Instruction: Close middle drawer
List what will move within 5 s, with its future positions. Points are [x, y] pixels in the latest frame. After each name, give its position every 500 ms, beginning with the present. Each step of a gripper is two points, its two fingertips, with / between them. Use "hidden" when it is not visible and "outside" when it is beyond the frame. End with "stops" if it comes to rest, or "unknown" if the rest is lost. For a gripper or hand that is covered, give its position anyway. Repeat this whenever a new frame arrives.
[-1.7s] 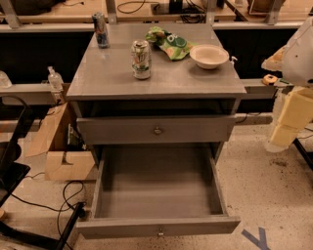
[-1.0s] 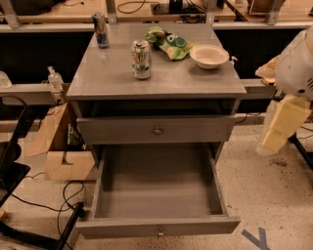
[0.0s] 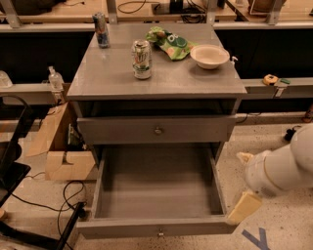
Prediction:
gray wooden drawer with knob: [158, 191] [158, 191] [158, 191] [158, 191] [158, 191] [158, 191] [158, 191] [158, 190] [158, 186] [158, 182] [157, 177]
robot gripper: [238, 155]/[230, 221] [237, 170]/[223, 235] [229, 193]/[216, 245] [217, 224]/[208, 248] [205, 243]/[200, 248] [195, 247]/[192, 248] [184, 241]/[186, 245] [177, 234]/[180, 240] [176, 229]/[179, 234] [174, 223]/[177, 228] [171, 215]/[174, 221]

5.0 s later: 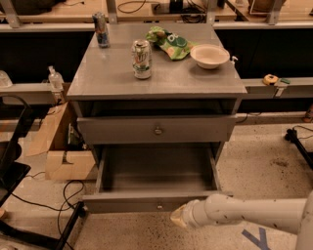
gray wooden drawer with knob: [157, 177] [157, 173] [157, 170] [157, 167] [157, 165] [157, 164] [157, 164] [157, 164] [157, 164] [157, 163] [157, 160]
robot gripper: [171, 215]/[174, 221] [169, 210]/[172, 214] [167, 203]/[170, 207] [166, 195]/[169, 199] [165, 189]/[168, 193] [165, 187]/[168, 190] [163, 194]/[167, 198] [161, 204]/[165, 209] [162, 203]/[165, 208] [164, 196]/[167, 200] [166, 184]/[169, 187]

